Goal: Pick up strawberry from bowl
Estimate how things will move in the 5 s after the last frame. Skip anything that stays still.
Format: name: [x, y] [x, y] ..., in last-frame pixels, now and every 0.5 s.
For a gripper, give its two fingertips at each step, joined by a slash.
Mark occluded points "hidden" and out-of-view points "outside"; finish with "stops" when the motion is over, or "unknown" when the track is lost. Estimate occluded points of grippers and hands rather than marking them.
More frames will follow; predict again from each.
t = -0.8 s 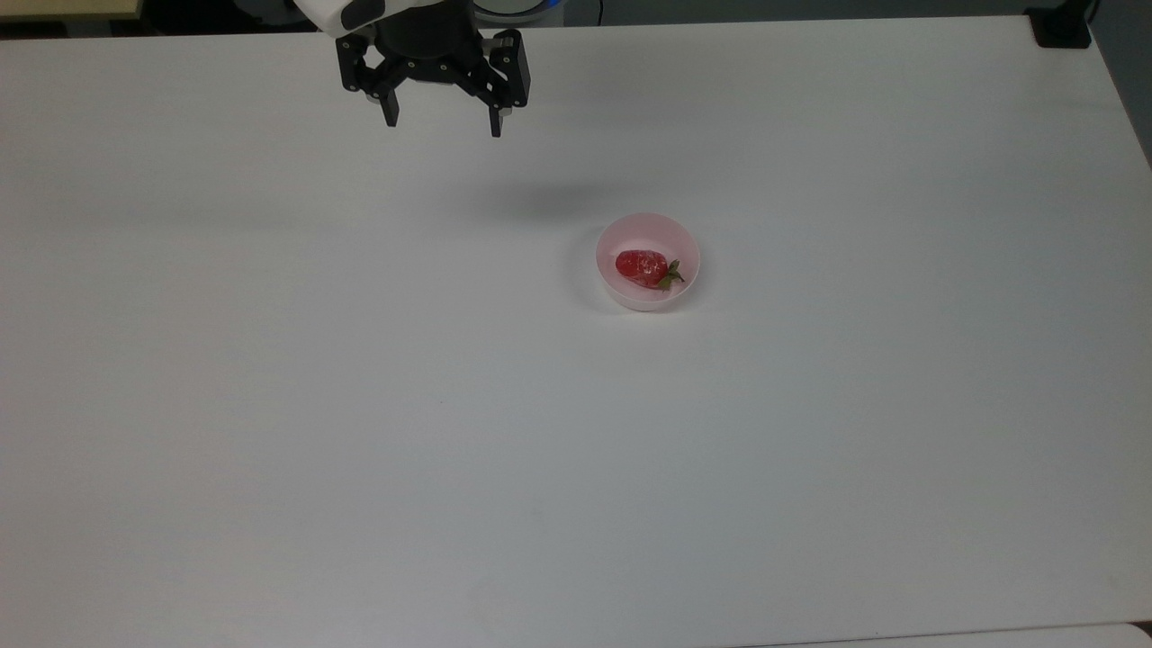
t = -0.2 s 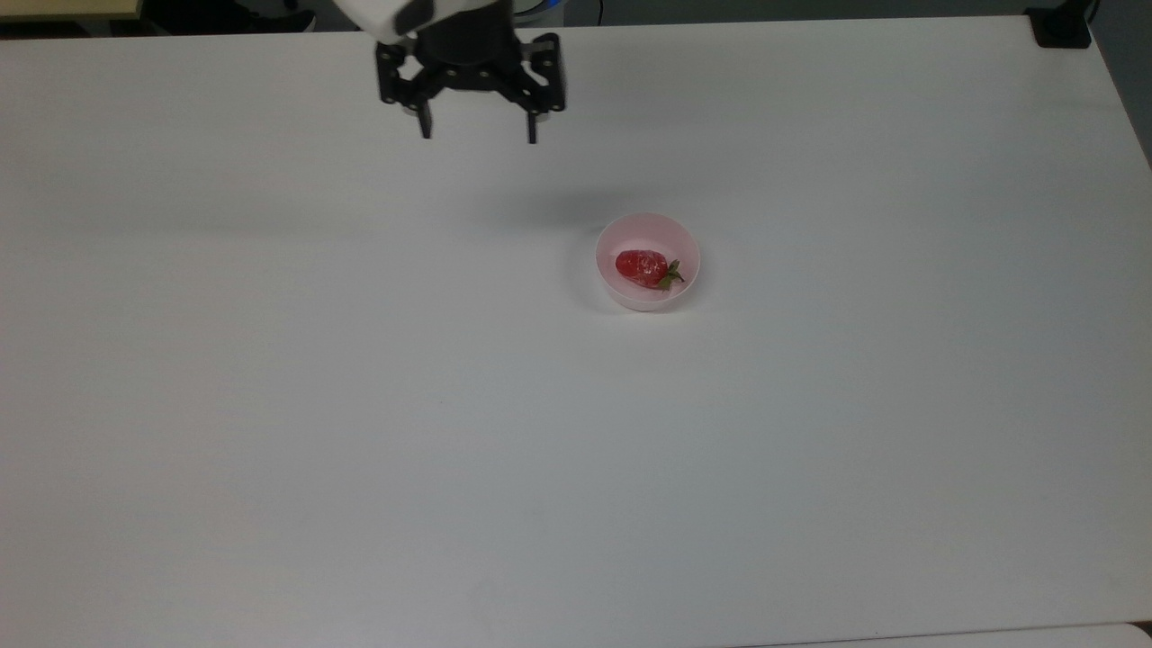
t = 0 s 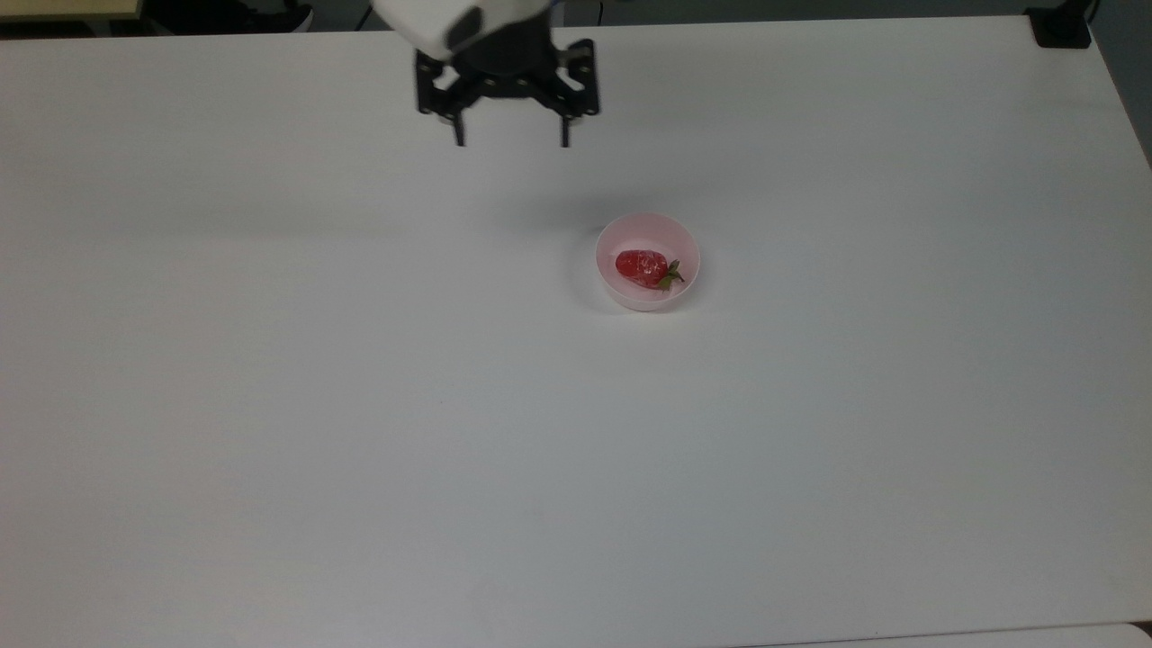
pink plastic bowl: [648, 261] [648, 261] [650, 260] [659, 254] [668, 249] [665, 256] [659, 260] [651, 261] stops
gripper: [472, 139]/[565, 141] [581, 203]/[664, 199] [600, 258]/[674, 253] [603, 270]/[672, 264] [613, 273]/[657, 269] [617, 271]/[654, 268] [610, 261]/[644, 259] [603, 261]/[648, 257] [588, 254]/[662, 247] [603, 252]/[674, 243] [604, 264]/[670, 255]

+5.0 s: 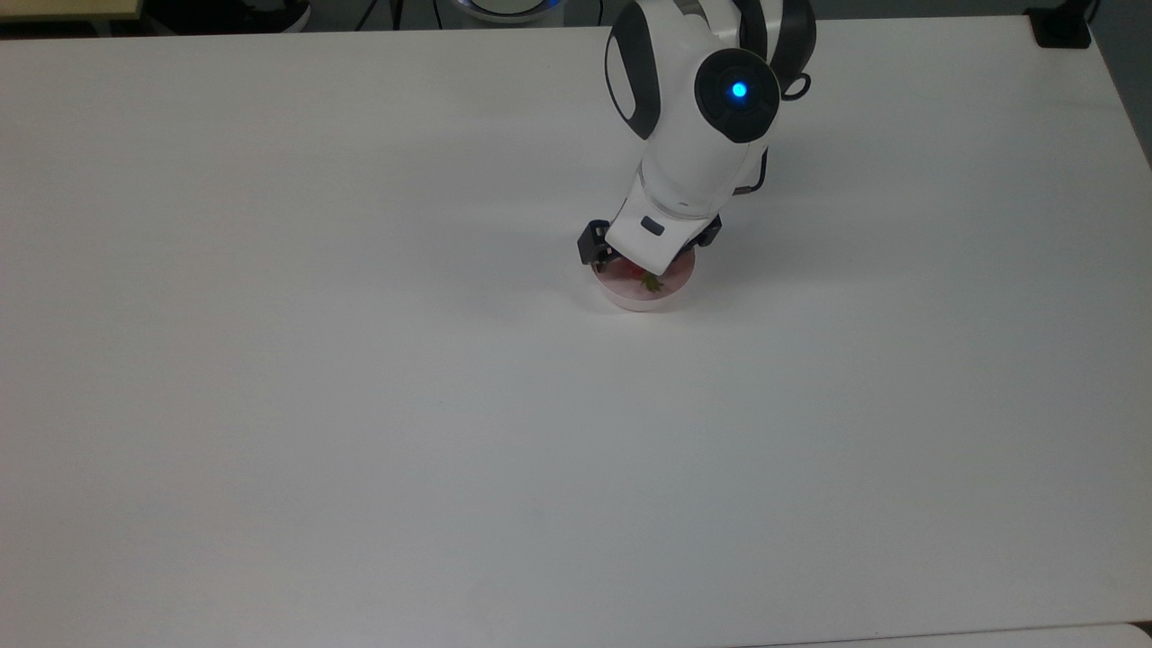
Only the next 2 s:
red strawberry: [644, 266] [648, 263] [645, 258] [595, 220] [485, 221]
gripper: [603, 263]/[670, 254] [625, 272]/[664, 266] [625, 269]/[659, 264] [585, 227]/[622, 221] [453, 224]/[490, 219]

